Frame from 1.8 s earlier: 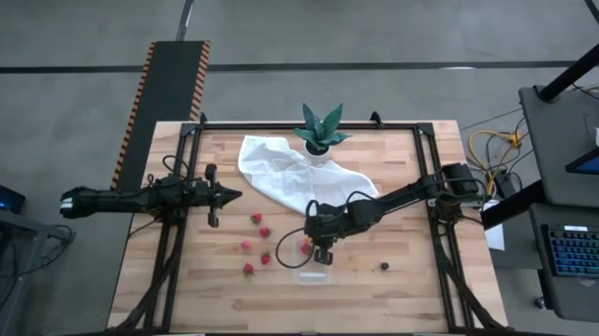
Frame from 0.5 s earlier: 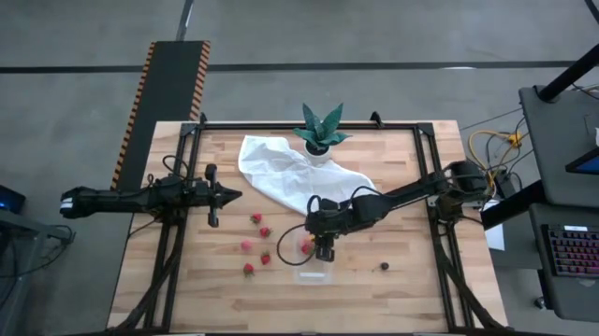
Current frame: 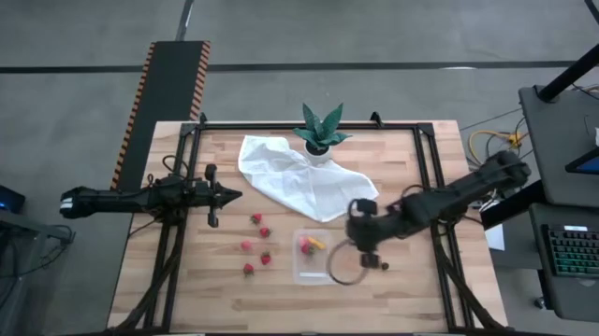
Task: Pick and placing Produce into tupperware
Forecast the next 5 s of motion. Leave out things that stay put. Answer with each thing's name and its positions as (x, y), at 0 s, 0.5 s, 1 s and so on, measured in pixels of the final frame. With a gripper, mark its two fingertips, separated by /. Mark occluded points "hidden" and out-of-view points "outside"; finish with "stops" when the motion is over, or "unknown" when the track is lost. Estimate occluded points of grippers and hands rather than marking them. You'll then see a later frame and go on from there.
robot's right gripper: (351, 243)/(351, 236) (376, 257)/(374, 250) (382, 263)/(380, 256) (377, 269)/(376, 262) (378, 272)/(376, 266) (377, 272)/(376, 266) (377, 271)/(376, 266) (377, 269)/(377, 267) (373, 264)/(373, 264) (360, 252)/(360, 252) (352, 250)/(352, 250)

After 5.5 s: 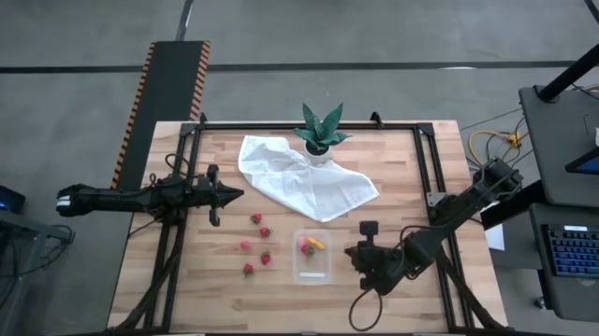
small dark berry: (348, 251) (336, 250) (321, 247) hidden hidden hidden (317, 250) stops
robot's right gripper: (345, 250)/(345, 250) (333, 250)/(333, 250) (319, 247)/(319, 247) (314, 243)/(314, 243) (311, 243)/(311, 243) (310, 247)/(310, 244) (322, 231)/(321, 225) (381, 208)/(380, 202) (385, 221)/(383, 216) (377, 205)/(376, 200) (377, 203)/(376, 199)

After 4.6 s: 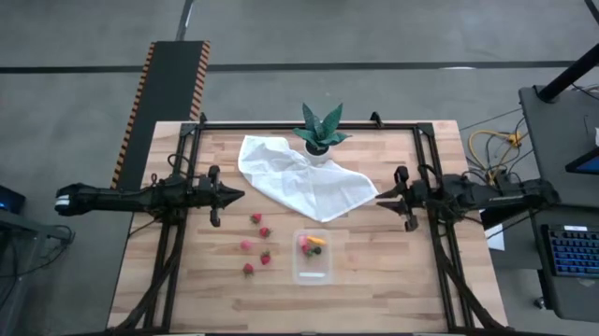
robot's left gripper: (244, 194)/(244, 194) (245, 194)/(245, 194) (245, 195)/(245, 195) (245, 195)/(245, 195) (245, 195)/(245, 195) (244, 191)/(244, 191) (242, 190)/(242, 190) (243, 190)/(243, 190) (245, 191)/(245, 195) (249, 192)/(249, 202) (248, 204)/(249, 213)

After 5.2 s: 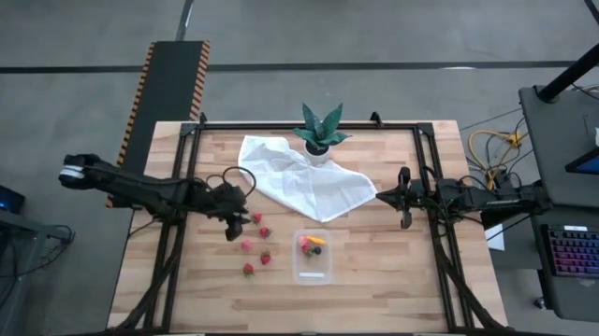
red strawberry: (256, 218) (256, 218) (256, 218) (256, 218) (256, 218) (256, 218) (256, 218) (258, 218) (261, 217) (264, 216) (277, 221)
robot's left gripper: (249, 212)/(251, 219) (247, 221)/(252, 226) (248, 220)/(253, 225) (251, 219)/(257, 223) (253, 220)/(259, 224) (253, 220)/(258, 224) (254, 220)/(258, 224) (255, 222)/(256, 222) (255, 222)/(255, 222) (260, 221)/(260, 221) (274, 215)/(274, 215)

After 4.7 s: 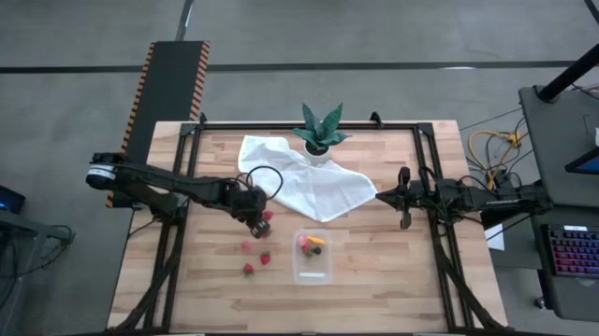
red strawberry: (266, 216) (284, 224) (302, 232) (309, 241) (313, 245) stops
robot's left gripper: (264, 219)/(264, 219) (283, 216)/(283, 216) (294, 233)/(294, 233) (305, 245)/(305, 245) (305, 243)/(305, 243) (306, 242)/(306, 244) (292, 240)/(292, 245) (280, 227)/(279, 233) stops

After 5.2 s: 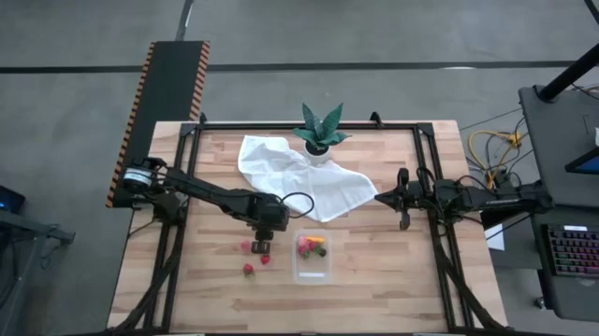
robot's left gripper: (276, 229)/(275, 234) (275, 229)/(275, 234) (274, 233)/(274, 233) (274, 234)/(274, 234) (276, 230)/(276, 230) (294, 229)/(294, 229) (307, 243)/(307, 243) (311, 255)/(311, 255) (309, 260)/(309, 260) (310, 259)/(309, 262) (301, 255)/(299, 259)

